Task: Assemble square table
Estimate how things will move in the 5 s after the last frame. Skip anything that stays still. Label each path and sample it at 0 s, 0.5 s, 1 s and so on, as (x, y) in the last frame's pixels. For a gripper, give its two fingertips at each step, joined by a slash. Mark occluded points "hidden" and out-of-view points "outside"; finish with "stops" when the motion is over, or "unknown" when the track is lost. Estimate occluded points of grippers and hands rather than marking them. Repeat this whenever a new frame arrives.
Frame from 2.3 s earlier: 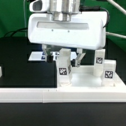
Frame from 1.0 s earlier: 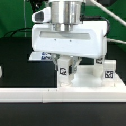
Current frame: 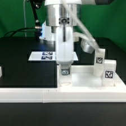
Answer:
gripper: (65, 71)/(65, 73) (67, 69)/(66, 74) (62, 66)/(76, 70) (59, 68)/(82, 70) (63, 68)/(72, 70) (65, 69)/(69, 72) (66, 68)/(66, 72) (58, 68)/(72, 73) (54, 69)/(77, 70) (58, 69)/(71, 71) (64, 69)/(69, 72)

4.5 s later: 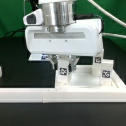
white table leg: (64, 71) (67, 72) (66, 72) (65, 72) (65, 72) (66, 72) (64, 73) (66, 73) stops
gripper: (58, 69)/(71, 71) (64, 69)/(69, 72) (65, 69)/(64, 74) (62, 68)/(70, 74) (58, 72)/(79, 74) (58, 73)/(78, 73) (61, 72)/(68, 74) (69, 72)/(68, 76) (68, 71)/(70, 79) (68, 70)/(70, 79) (66, 71)/(72, 79)

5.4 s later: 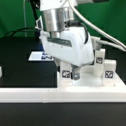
gripper: (65, 71)/(73, 78) (65, 71)/(73, 78) (61, 71)/(78, 75) (59, 74)/(81, 75) (64, 74)/(72, 75) (68, 74)/(73, 78) (72, 75)/(70, 80) (69, 67)/(77, 72) (62, 68)/(80, 70) (53, 73)/(77, 73) (60, 73)/(69, 74)

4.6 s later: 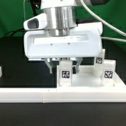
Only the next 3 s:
gripper: (55, 73)/(74, 73) (61, 73)/(69, 74) (66, 74)/(71, 77) (70, 75)/(67, 79) (68, 74)/(64, 78) (71, 72)/(61, 82) (77, 43)/(68, 49)

